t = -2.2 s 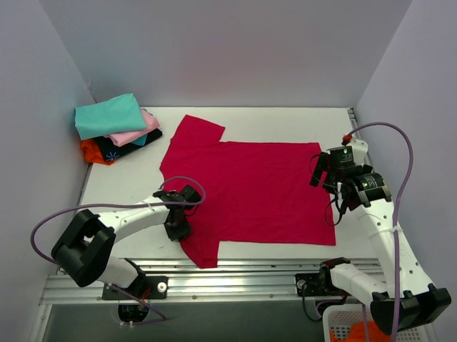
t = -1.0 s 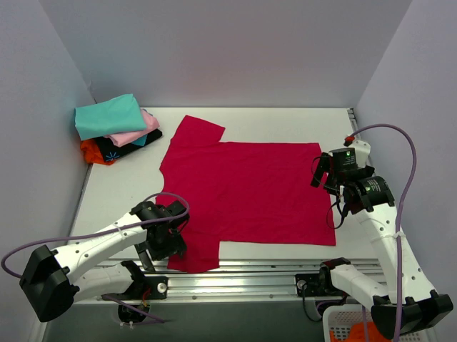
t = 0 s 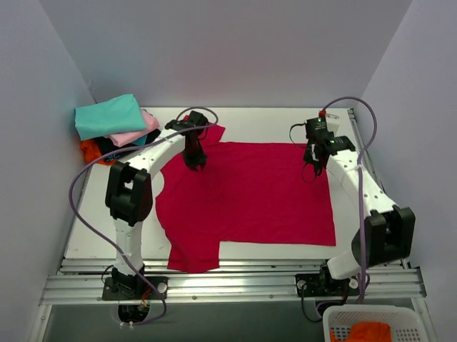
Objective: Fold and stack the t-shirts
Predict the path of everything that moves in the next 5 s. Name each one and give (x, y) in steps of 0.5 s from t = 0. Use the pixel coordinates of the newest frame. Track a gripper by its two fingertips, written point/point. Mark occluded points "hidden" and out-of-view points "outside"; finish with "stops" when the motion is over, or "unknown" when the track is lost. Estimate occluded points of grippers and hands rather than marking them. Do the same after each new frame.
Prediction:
red t-shirt: (239, 193) (237, 190) (235, 187) (235, 179) (236, 174) (237, 174) (238, 173) (241, 171) (245, 167) stops
robot's left gripper: (197, 171)/(201, 169) (191, 161)/(192, 160) (193, 154)/(193, 154) (204, 137)/(205, 136) (201, 130)/(210, 115) (169, 130)/(185, 115) (167, 173)/(185, 158) (163, 178)/(182, 163) (163, 179)/(183, 166) (167, 154)/(190, 146) (177, 221)/(199, 213)
robot's right gripper: (313, 160)/(313, 160) (301, 158)/(301, 158) (297, 146)/(297, 146) (295, 136)/(295, 136) (280, 121)/(296, 130) (311, 126)/(313, 127) (304, 173)/(304, 173) (305, 167)/(305, 167) (309, 157)/(309, 157) (328, 117)/(352, 131) (322, 181)/(347, 194)

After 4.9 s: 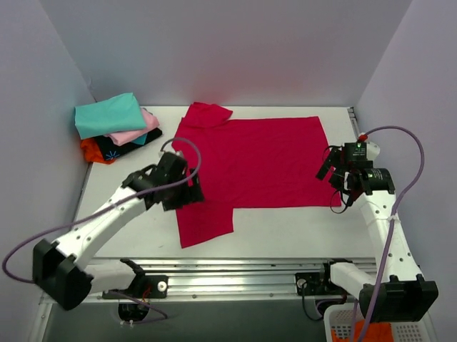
robot's left gripper: (181, 207)/(204, 200) (172, 258)/(192, 247) (176, 252)/(195, 240) (174, 248)/(193, 236) (176, 250)/(192, 241) (185, 244)/(190, 241) (182, 235)/(182, 235) (169, 227)/(169, 227) (168, 224)/(168, 224) stops
robot's right gripper: (322, 177)/(347, 190) (318, 178)/(343, 191) (315, 179)/(341, 191) (313, 180)/(339, 192) (313, 180)/(339, 192) (315, 181)/(341, 192) (306, 197)/(328, 212) (323, 199)/(340, 218) (323, 205)/(335, 221) (328, 210)/(332, 216) (331, 210)/(331, 210)

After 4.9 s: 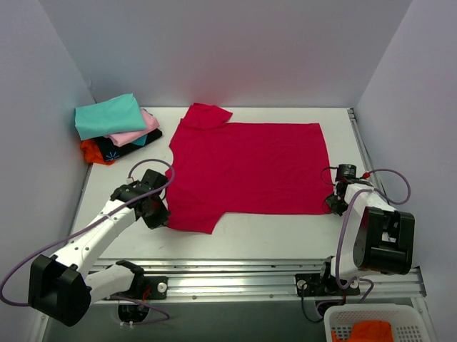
red t-shirt: (243, 169) (243, 171) (245, 170) (247, 162) (247, 152) (246, 150) (247, 145) stops
robot's left gripper: (166, 224)/(166, 224) (165, 222)/(165, 222) (173, 204)/(173, 204) (186, 163)/(186, 163) (192, 157)/(192, 157) (186, 151)/(186, 151) (182, 143)/(182, 143) (180, 131)/(180, 130) (174, 145)/(185, 129) (163, 162)/(178, 149) (172, 187)/(188, 175)
robot's right gripper: (331, 210)/(331, 210) (331, 215)/(331, 215) (335, 205)/(335, 205) (333, 184)/(333, 184) (328, 162)/(328, 162) (329, 162)/(329, 162) (332, 154)/(332, 154) (329, 149)/(329, 149) (321, 136)/(333, 153) (337, 136)/(351, 155) (326, 164)/(341, 181)

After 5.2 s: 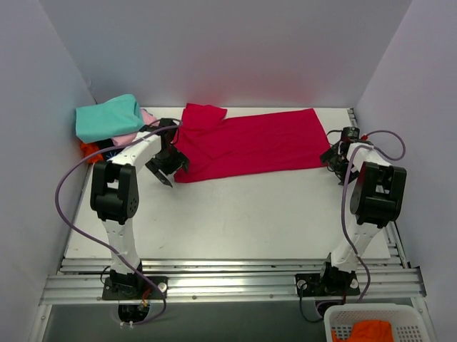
red t-shirt: (247, 143) (247, 143) (246, 143) (243, 156) (240, 180) (241, 192) stops
robot's left gripper: (172, 187)/(186, 174) (171, 187)/(184, 175) (176, 178)/(178, 176) (169, 184)/(169, 184) (158, 208)/(158, 207) (142, 233)/(161, 217) (176, 201)/(183, 194) (198, 200)/(206, 191) (194, 210)/(202, 202) (196, 211)/(203, 203) (200, 207)/(205, 202)
robot's right gripper: (324, 165)/(338, 182) (325, 159)/(337, 172) (329, 160)/(329, 160) (329, 179)/(329, 179) (337, 194)/(337, 194) (331, 197)/(351, 214) (333, 187)/(354, 204) stops

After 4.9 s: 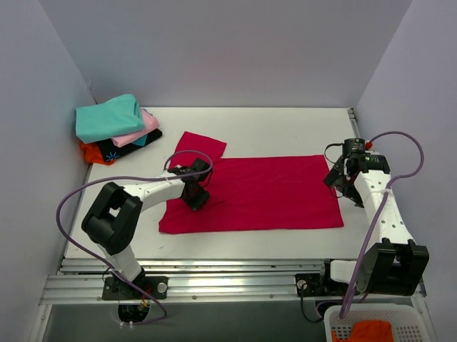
robot's left gripper: (199, 208)/(205, 202) (203, 204)/(205, 201) (206, 197)/(206, 197) (204, 187)/(219, 175) (189, 143)/(203, 128) (175, 134)/(186, 121) (183, 133)/(194, 122) (185, 136)/(191, 130) (186, 133)/(186, 133) stops
robot's right gripper: (331, 189)/(353, 203) (331, 189)/(352, 202) (331, 188)/(353, 202) (331, 188)/(352, 201) (331, 185)/(352, 199) (327, 177)/(346, 192) (326, 176)/(344, 191) (328, 175)/(347, 190) (329, 169)/(347, 183) (327, 164)/(344, 177) (321, 157)/(336, 169)

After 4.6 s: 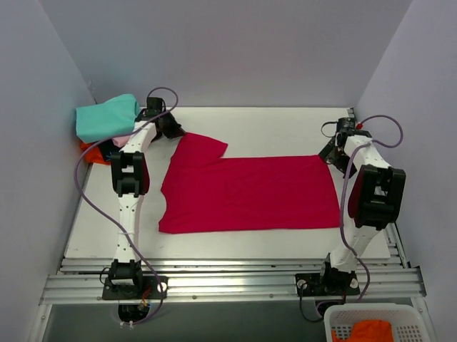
red t-shirt: (243, 191) (243, 191) (243, 191) (243, 191) (244, 190) (247, 189) (255, 188) (256, 192) (257, 196) (256, 202) (256, 202)
robot's left gripper: (186, 133)/(186, 133) (186, 136)/(186, 136) (185, 135)/(185, 135) (185, 139)/(185, 139) (185, 139)/(185, 139) (184, 125)/(184, 125) (179, 137)/(179, 137) (181, 147)/(181, 147) (178, 172)/(178, 172) (168, 201)/(183, 196) (171, 205)/(189, 197)
robot's right gripper: (326, 163)/(343, 176) (320, 154)/(335, 166) (317, 151)/(329, 161) (314, 154)/(315, 156) (316, 156)/(316, 156) (323, 153)/(323, 153) (330, 153)/(330, 153) (329, 162)/(329, 162) (332, 174)/(332, 174) (333, 191)/(337, 194) (330, 188)/(348, 203)

